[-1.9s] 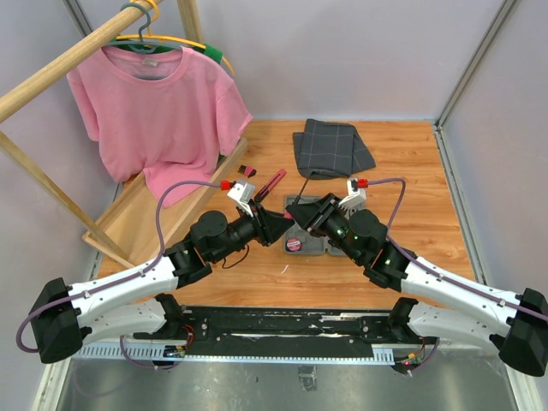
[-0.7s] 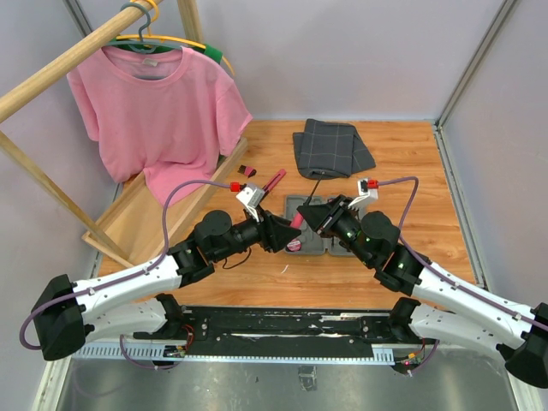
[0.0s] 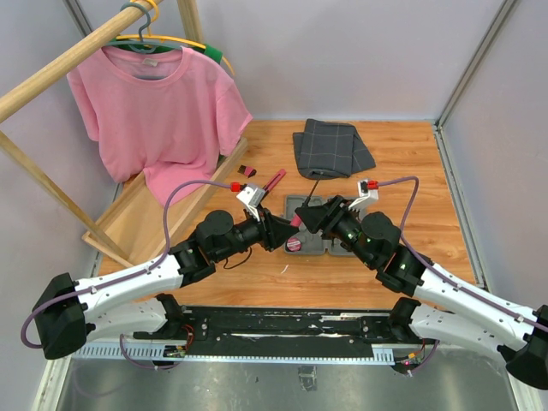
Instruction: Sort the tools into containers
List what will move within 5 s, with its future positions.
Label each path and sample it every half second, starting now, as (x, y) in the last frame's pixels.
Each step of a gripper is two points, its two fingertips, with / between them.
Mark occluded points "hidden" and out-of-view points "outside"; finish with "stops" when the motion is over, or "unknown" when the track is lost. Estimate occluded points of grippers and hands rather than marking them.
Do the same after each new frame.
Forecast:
pink and black screwdriver: (304, 207) (304, 207) (303, 207) (307, 206) (326, 206) (345, 206) (355, 207) (354, 212) (350, 216) (346, 221) (341, 222)
robot's left gripper: (294, 224)/(298, 227) (293, 223)/(298, 226) (294, 222)/(298, 225) (289, 220)/(301, 227) (270, 208)/(284, 211) (255, 207)/(270, 206) (251, 201)/(265, 199) (262, 206)/(273, 206) (276, 217)/(283, 217) (281, 218)/(284, 218) (283, 218)/(284, 218)
robot's right gripper: (298, 208)/(307, 210) (296, 212)/(303, 213) (294, 215)/(298, 215) (298, 217)/(303, 217) (320, 216)/(326, 216) (342, 217)/(349, 216) (355, 219)/(362, 218) (350, 227)/(356, 227) (347, 228)/(353, 228) (344, 232)/(350, 232) (339, 231)/(345, 231)

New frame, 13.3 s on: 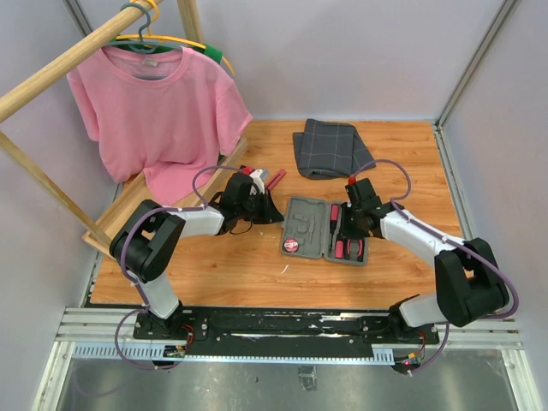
pink utility knife: (270, 186) (272, 187) (273, 188) (275, 189) (277, 191) (279, 192) (281, 193) (283, 194) (285, 196) (286, 197) (288, 198)
robot's left gripper: (282, 218)/(283, 218) (282, 218)/(283, 218) (281, 218)/(282, 218) (281, 218)/(282, 218) (280, 216)/(282, 216) (280, 214)/(282, 214) (279, 213)/(280, 213) (275, 217)/(276, 217) (269, 223)/(275, 223) (262, 189)/(274, 189) (249, 189)/(265, 191)
robot's right gripper: (340, 236)/(344, 236) (340, 235)/(342, 236) (340, 235)/(341, 235) (339, 238)/(340, 238) (338, 235)/(340, 235) (353, 231)/(360, 231) (360, 244)/(363, 244) (358, 231)/(359, 231) (360, 223)/(366, 224) (362, 229)/(371, 230) (355, 237)/(365, 238)

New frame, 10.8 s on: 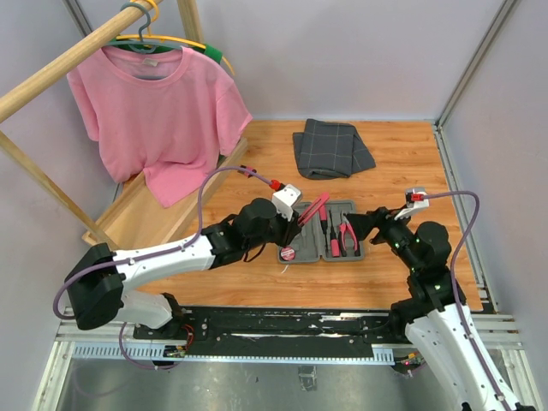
pink utility knife: (310, 212) (313, 215) (315, 217) (318, 219) (321, 222) (329, 225) (336, 229) (325, 234) (320, 237) (319, 238) (320, 252)
robot's left gripper: (295, 223)/(301, 228) (292, 222)/(298, 225) (297, 230)/(304, 233) (308, 234)/(314, 237) (310, 234)/(316, 238) (309, 230)/(324, 242) (312, 230)/(325, 249) (316, 239)/(324, 258) (318, 236)/(324, 249) (319, 233)/(324, 244) (324, 235)/(327, 243)
robot's right gripper: (348, 214)/(366, 212) (343, 209)/(357, 212) (315, 209)/(327, 216) (314, 206)/(323, 213) (316, 208)/(318, 209) (321, 207)/(324, 208) (329, 214)/(331, 213) (310, 225)/(311, 222) stops

